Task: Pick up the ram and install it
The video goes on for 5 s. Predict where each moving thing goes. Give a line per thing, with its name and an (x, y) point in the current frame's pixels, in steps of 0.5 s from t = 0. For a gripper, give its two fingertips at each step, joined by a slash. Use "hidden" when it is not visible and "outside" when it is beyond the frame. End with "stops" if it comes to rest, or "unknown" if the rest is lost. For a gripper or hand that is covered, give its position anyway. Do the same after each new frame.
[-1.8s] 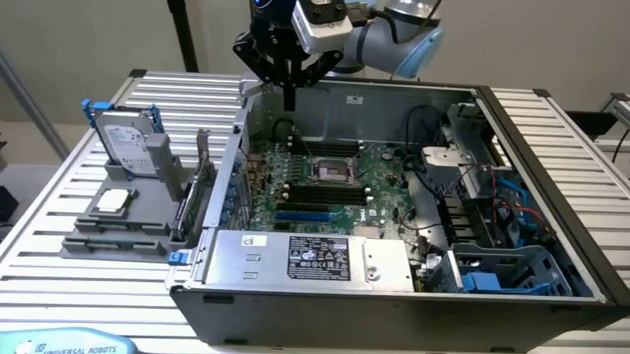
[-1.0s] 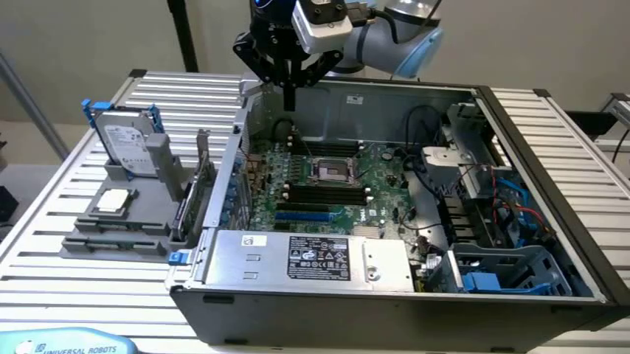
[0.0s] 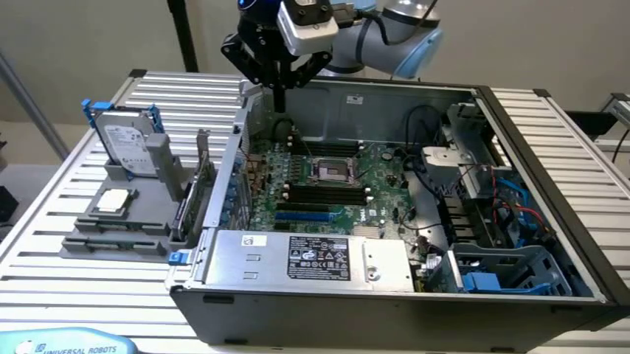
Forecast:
gripper: (279, 108)/(278, 108) (264, 110)/(263, 110) (246, 112)/(246, 112) (228, 115)/(228, 115) (210, 118)/(209, 118) (190, 121)/(190, 121) (171, 125)/(171, 125) (151, 128)/(151, 128) (132, 131)/(131, 131) (111, 135)/(111, 135) (92, 139)/(91, 139)

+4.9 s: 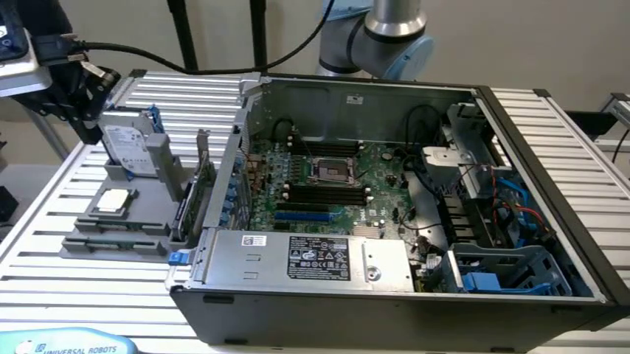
gripper: (96, 138)/(95, 138) (76, 143)/(76, 143) (64, 151)/(64, 150) (64, 154)/(63, 154) stops

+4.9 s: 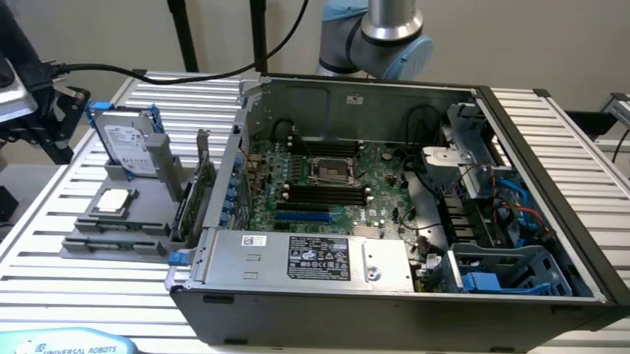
gripper: (65, 158)/(65, 158) (66, 160)/(65, 160) (66, 161)/(66, 161) (67, 163)/(66, 163) (67, 165)/(67, 165) (68, 167)/(67, 167) (69, 170)/(68, 170) (69, 172)/(69, 172) (69, 174)/(69, 174) stops

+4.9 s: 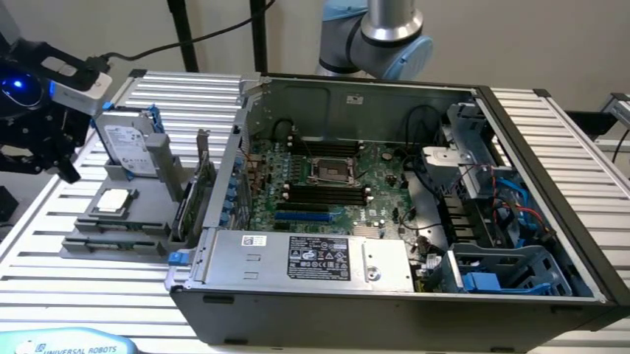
gripper: (70, 178)/(70, 178) (71, 180)/(71, 180) (72, 183)/(72, 183) (73, 185)/(73, 185) (73, 187)/(73, 187) (74, 188)/(73, 188) (79, 190)/(78, 191) (84, 197)/(84, 197) (88, 204)/(88, 204) (90, 209)/(90, 210) (95, 211)/(91, 218)

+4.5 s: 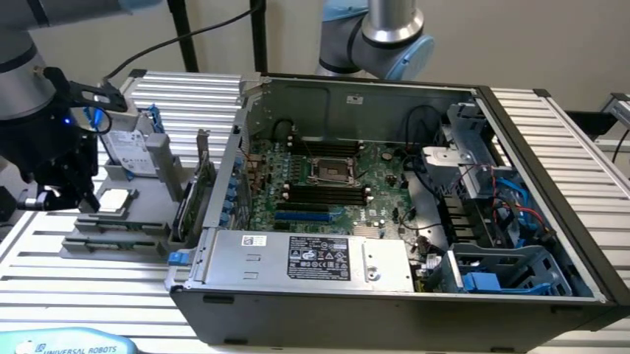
gripper: (90, 209)/(90, 210) (95, 211)/(91, 218) (99, 211)/(91, 227) (102, 214)/(94, 230) (105, 218)/(97, 234) (107, 222)/(100, 237) (110, 225)/(103, 241) (113, 229)/(106, 244) (116, 232)/(109, 247) stops

